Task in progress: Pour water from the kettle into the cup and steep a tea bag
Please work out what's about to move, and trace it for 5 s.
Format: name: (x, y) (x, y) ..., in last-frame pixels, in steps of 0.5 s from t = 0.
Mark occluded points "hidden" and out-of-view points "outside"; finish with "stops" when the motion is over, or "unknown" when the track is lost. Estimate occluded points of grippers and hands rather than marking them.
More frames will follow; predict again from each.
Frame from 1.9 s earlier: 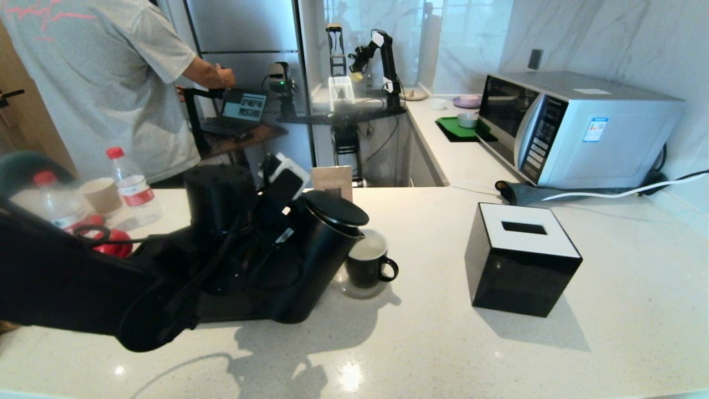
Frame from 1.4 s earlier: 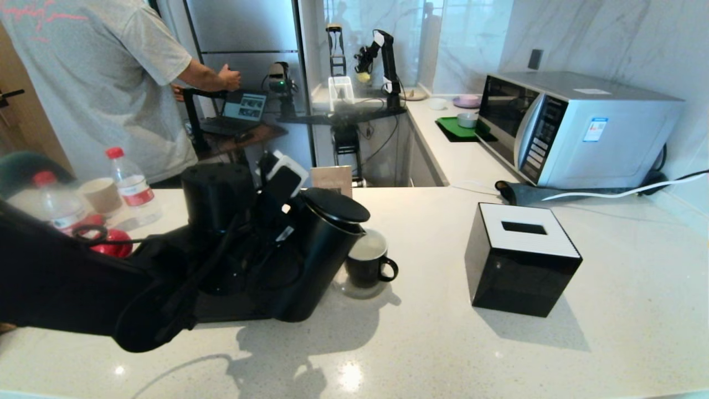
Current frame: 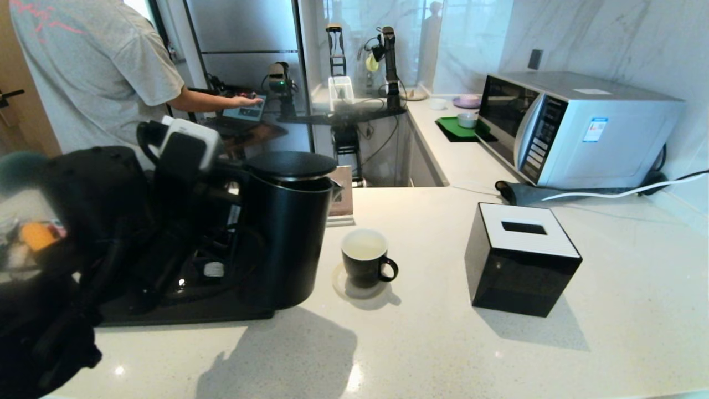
black electric kettle: (269, 231) (194, 230) (119, 230) (70, 230) (74, 233) (78, 236) (87, 238) (101, 238) (115, 240) (133, 236) (146, 232)
robot's left gripper: (213, 176) (109, 162) outside outside outside outside outside (27, 210) (50, 210) (75, 212) (94, 221)

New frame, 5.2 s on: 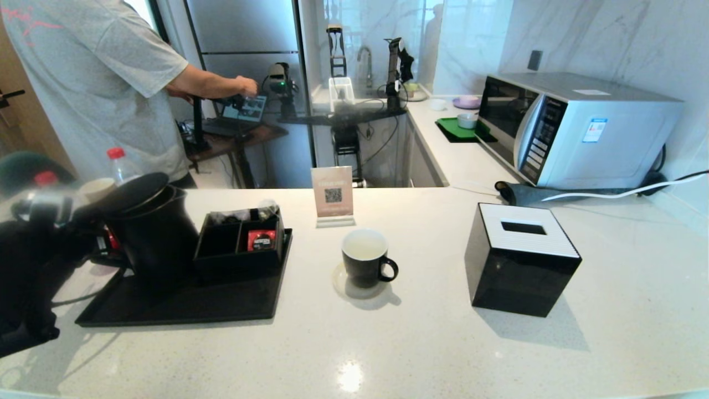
robot's left gripper: (95, 224) (94, 227) (95, 230) (94, 233) (87, 232) (75, 240) (40, 214) (12, 121) (81, 145) (120, 175) (156, 181)

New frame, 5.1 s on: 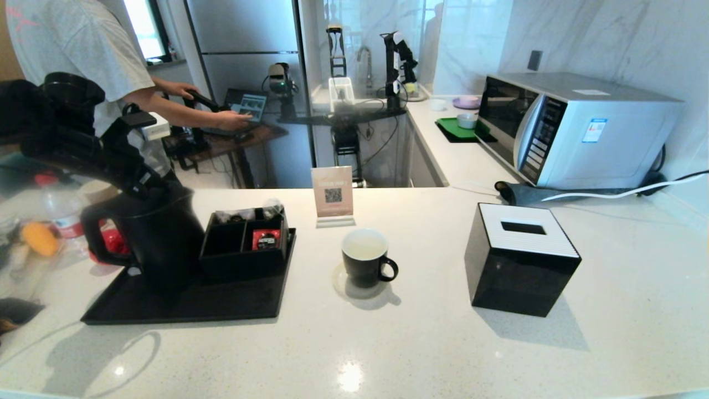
robot's left gripper: (158, 183) (161, 188) (155, 169) (166, 127) (186, 130) (215, 136) (224, 162) (236, 182) (241, 179) (239, 182) (253, 191)

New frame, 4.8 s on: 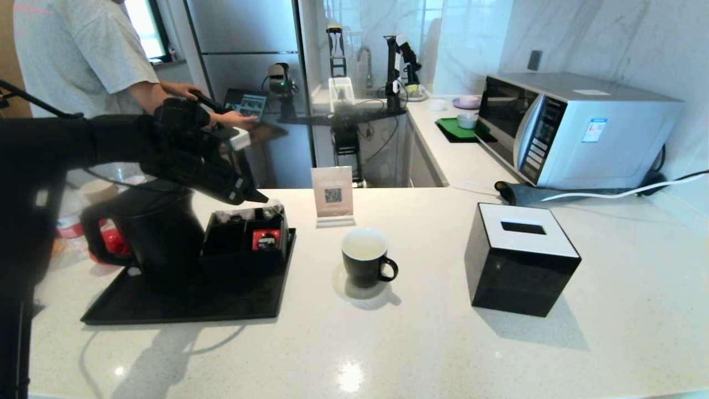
tea bag with string and tag: (273, 209) (273, 209) (273, 209) (273, 209) (273, 209) (273, 209) (273, 209) (273, 209) (272, 203) (269, 191) (259, 172)
robot's left gripper: (247, 189) (257, 193) (261, 199) (265, 203) (268, 202) (274, 202) (274, 203) (275, 205) (274, 203) (269, 188) (258, 166)

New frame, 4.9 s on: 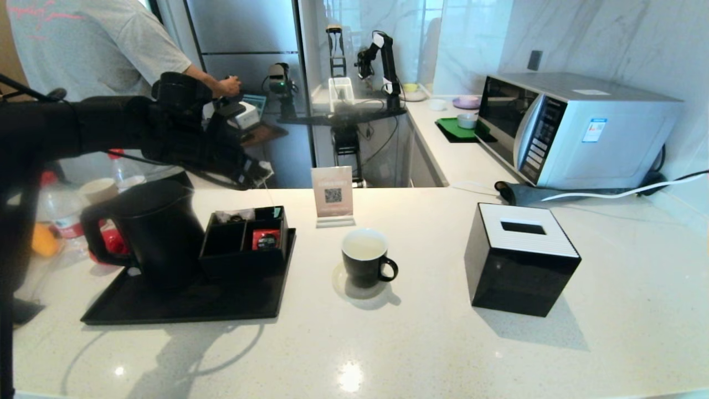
tea bag with string and tag: (260, 174) (248, 160) (247, 141) (285, 131) (335, 121) (363, 100) (384, 106) (388, 107) (392, 107) stops
robot's left gripper: (260, 169) (246, 154) (247, 133) (287, 125) (332, 109) (358, 88) (382, 98) (392, 106) (391, 102) (387, 95) (388, 93)

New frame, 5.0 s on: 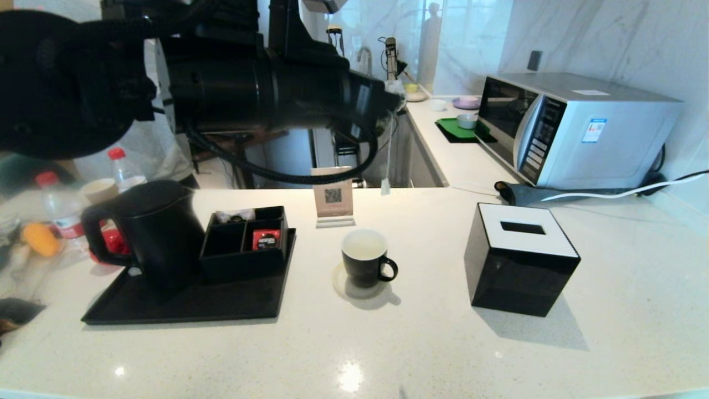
robot's right gripper: outside (688, 257) (524, 157) (450, 159) (415, 169) (398, 165) (384, 176) (383, 179) (380, 192) (381, 198) (380, 198)

